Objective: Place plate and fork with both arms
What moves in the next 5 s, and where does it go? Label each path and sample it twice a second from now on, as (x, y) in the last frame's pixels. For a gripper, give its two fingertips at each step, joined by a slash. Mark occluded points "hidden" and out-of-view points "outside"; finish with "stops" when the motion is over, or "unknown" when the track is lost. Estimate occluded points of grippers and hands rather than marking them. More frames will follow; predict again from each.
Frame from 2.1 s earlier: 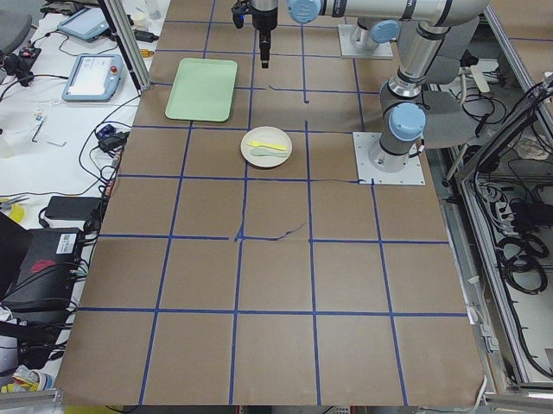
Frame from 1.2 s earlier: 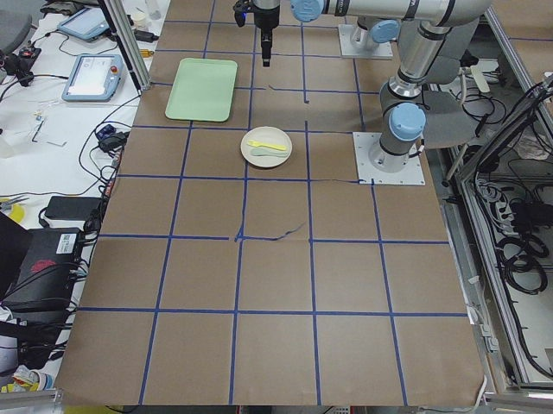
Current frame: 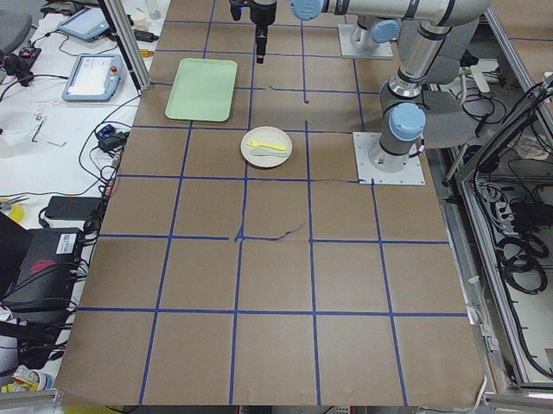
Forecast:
cream round plate: (266, 147) (266, 147) (266, 147) (266, 147) (265, 144) (264, 142) (257, 134) (232, 108) (208, 84) (202, 87) (201, 87)
yellow plastic fork: (267, 145) (267, 145) (267, 145) (267, 145) (266, 144) (265, 143) (258, 135) (232, 108) (208, 83) (202, 86) (201, 86)
pale green spoon: (269, 153) (269, 153) (269, 153) (269, 153) (267, 151) (266, 150) (259, 142) (234, 115) (210, 89) (203, 91) (203, 91)
robot's left gripper: (260, 64)/(260, 47) (260, 69)/(259, 52) (259, 114)/(258, 96) (270, 156)/(269, 138) (273, 173)/(272, 158) (271, 170)/(271, 168) (254, 150)/(254, 149) (222, 113)/(222, 112) (210, 100)/(210, 99) (206, 103)/(206, 102) (207, 109)/(205, 100)

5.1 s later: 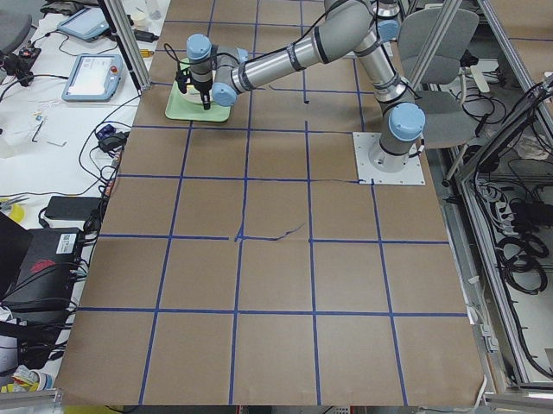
robot's left gripper: (208, 108)/(206, 98) (233, 89)/(229, 73) (267, 76)/(262, 61) (268, 71)/(264, 55) stops
robot's right gripper: (264, 1)/outside (263, 1)/outside (261, 3)/outside (243, 16)/(242, 3) (218, 48)/(218, 35) (208, 69)/(211, 57) (204, 84)/(210, 72) (209, 90)/(214, 80) (212, 91)/(215, 84) (211, 86)/(213, 82) (211, 80)/(212, 77)

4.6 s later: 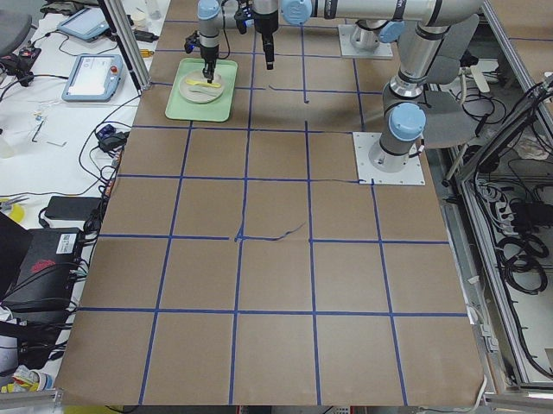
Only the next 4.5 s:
yellow plastic fork: (203, 84) (203, 84) (203, 84) (203, 84) (203, 84) (203, 71) (204, 62) (209, 68) stops
robot's right gripper: (211, 84)/(212, 80) (212, 82)/(213, 78) (210, 89)/(213, 81) (211, 91)/(214, 84) (212, 89)/(213, 86) (208, 76)/(209, 73) (213, 66)/(213, 63) (218, 70)/(218, 66) (220, 55)/(221, 44) (234, 11)/outside

